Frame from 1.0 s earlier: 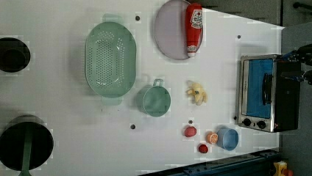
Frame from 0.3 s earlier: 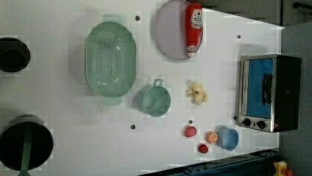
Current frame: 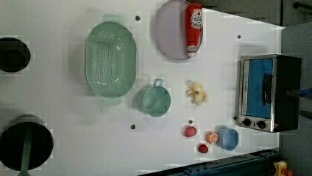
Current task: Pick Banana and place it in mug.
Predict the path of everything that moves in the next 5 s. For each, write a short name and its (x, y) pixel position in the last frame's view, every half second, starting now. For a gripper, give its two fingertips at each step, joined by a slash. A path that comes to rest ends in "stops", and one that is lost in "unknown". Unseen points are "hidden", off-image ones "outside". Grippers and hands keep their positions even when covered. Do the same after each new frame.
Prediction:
yellow peeled toy banana: (197, 93) (197, 93) (197, 93) (196, 92) (199, 89) (214, 89) (267, 80) (234, 93) (192, 94) (168, 96) (162, 99)
black robot gripper: (287, 93)/(296, 113) (219, 103)/(235, 114) (205, 94)/(221, 98) (193, 99)/(205, 100) (197, 97)/(208, 98) (213, 97)/(224, 99) (261, 92)/(269, 94) (230, 106)/(239, 108) (187, 105)/(197, 109) (167, 101)/(179, 108) (170, 97)/(185, 107)

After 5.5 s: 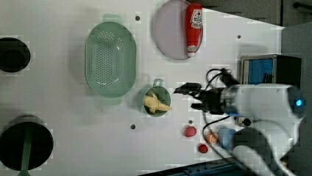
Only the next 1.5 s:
black robot gripper: (174, 91)/(191, 106) (241, 77)/(254, 98) (288, 73)/(298, 98) (295, 77)/(304, 102)

